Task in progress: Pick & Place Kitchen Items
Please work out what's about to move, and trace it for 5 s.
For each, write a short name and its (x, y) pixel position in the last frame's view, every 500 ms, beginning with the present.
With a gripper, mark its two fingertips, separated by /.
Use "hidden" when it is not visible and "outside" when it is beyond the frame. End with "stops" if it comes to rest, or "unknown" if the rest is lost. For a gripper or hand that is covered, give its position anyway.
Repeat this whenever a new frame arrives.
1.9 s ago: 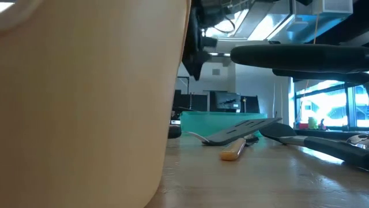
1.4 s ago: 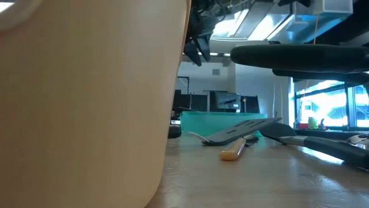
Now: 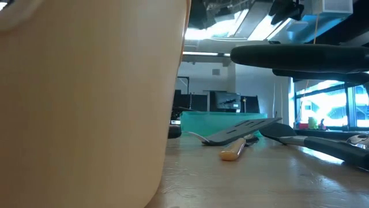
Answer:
right gripper: (269, 16)/(272, 25) (266, 14)/(268, 23) (259, 11)/(262, 20) (226, 22)/(229, 33) (213, 32)/(217, 42) (210, 23)/(215, 32) (207, 14)/(212, 23) (206, 8)/(211, 17) (206, 8)/(211, 17) (207, 8)/(211, 16) outside

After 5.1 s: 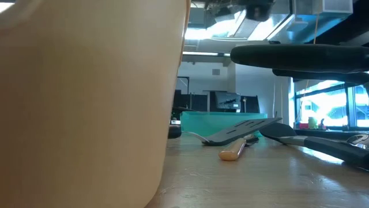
red ladle with steel shaft: hidden (193, 46) (259, 23) (266, 27) (276, 6) (288, 1) (359, 13) hidden hidden hidden hidden
left gripper: outside outside (239, 39)/(243, 31) (246, 42)/(252, 33) (252, 20)/(258, 9) (253, 10)/(259, 1) outside outside outside outside outside

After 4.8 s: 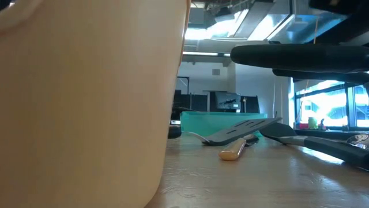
red ladle with steel shaft: hidden hidden (323, 39) (326, 32) (329, 25) (331, 22) (331, 21) (333, 16) (334, 14) hidden hidden
utensil with thick black handle: (308, 58) (308, 58) (308, 59) (307, 67) (305, 73) (304, 69) (305, 65) (307, 58) (309, 52) (318, 40) (320, 33)
pot with black handle: (337, 76) (337, 76) (337, 76) (337, 73) (337, 71) (337, 71) (337, 71) (337, 73) (337, 74) (334, 73) (331, 72)

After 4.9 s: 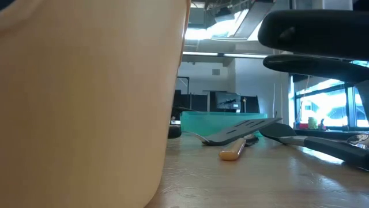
right gripper: outside outside outside outside outside outside outside outside outside (270, 40)/(269, 47) (260, 44)/(260, 51)

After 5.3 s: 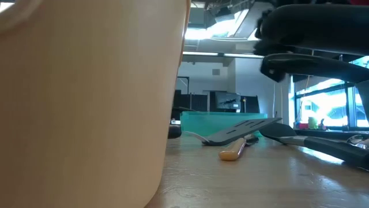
right gripper: (254, 46)/(254, 53) (200, 73)/(204, 78) (161, 99)/(168, 103) (155, 118)/(163, 123) (156, 129)/(164, 133) (159, 132)/(166, 136) (161, 135)/(167, 138) (161, 137)/(166, 138) (159, 130)/(163, 132) (163, 82)/(167, 85) (187, 23)/(191, 27)

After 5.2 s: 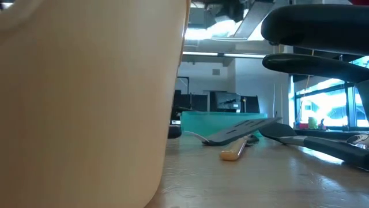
beige plastic bin: (88, 101) (91, 110) (94, 118) (95, 124) stops
black slotted spatula: (222, 133) (222, 133) (222, 133) (222, 133) (222, 133) (222, 133) (222, 133) (222, 133) (222, 133) (218, 135) (210, 138)
wooden-handled spoon: (238, 147) (238, 147) (238, 147) (238, 147) (238, 147) (238, 147) (238, 147) (238, 147) (238, 147) (241, 141) (246, 129)
black turner with steel neck: (316, 144) (316, 144) (316, 144) (316, 144) (316, 144) (316, 144) (316, 144) (316, 144) (316, 144) (313, 145) (308, 145)
left gripper: outside outside outside (5, 82)/(13, 80) (57, 52)/(69, 46) (127, 38)/(143, 23) (144, 69)/(159, 60) (138, 102)/(153, 96) (147, 122)/(160, 118) (153, 127)/(165, 122) (153, 129)/(166, 124)
right gripper: (203, 2)/(206, 8) outside outside outside outside outside outside (253, 65)/(256, 62) (257, 94)/(261, 92) (254, 118)/(258, 117) (247, 133)/(252, 134)

